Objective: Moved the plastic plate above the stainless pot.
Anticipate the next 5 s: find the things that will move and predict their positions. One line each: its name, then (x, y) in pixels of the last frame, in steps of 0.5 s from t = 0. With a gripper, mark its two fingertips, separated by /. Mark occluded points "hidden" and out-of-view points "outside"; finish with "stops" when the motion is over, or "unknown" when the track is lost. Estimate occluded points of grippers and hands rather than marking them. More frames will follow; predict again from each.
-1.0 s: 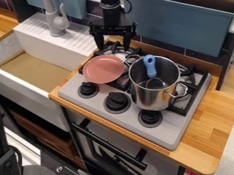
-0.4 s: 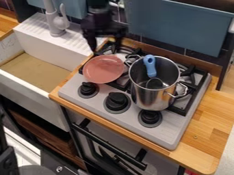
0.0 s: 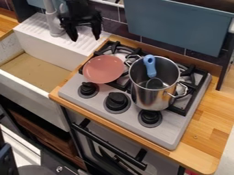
pink plastic plate: (104, 69) (104, 69) (104, 69) (104, 69) (104, 69) (104, 69) (105, 69) (109, 70) (112, 72) (117, 72) (123, 68)
black robot gripper: (75, 41)/(97, 39) (71, 54)/(92, 51) (67, 68)/(87, 63) (68, 74)/(87, 69) (71, 75)/(91, 70) (75, 76)/(94, 71) (79, 77)/(97, 72) (84, 77)/(97, 73) (89, 77)/(98, 75) (94, 76)/(100, 74) (102, 70)/(106, 68)

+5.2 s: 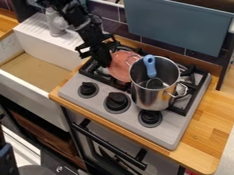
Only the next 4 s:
pink plastic plate: (126, 66) (135, 64) (152, 66) (166, 67) (179, 67) (172, 66) (166, 65) stops
stainless steel pot: (155, 82) (155, 83) (158, 86) stops
blue-handled ladle: (152, 73) (153, 73) (158, 76) stops
black robot gripper: (105, 67)/(109, 65) (114, 66)/(118, 64) (129, 70)/(133, 68) (142, 68)/(147, 66) (155, 66)/(160, 64) (148, 66)/(153, 64) (134, 64)/(146, 63) (126, 54)/(147, 54) (121, 49)/(147, 49)

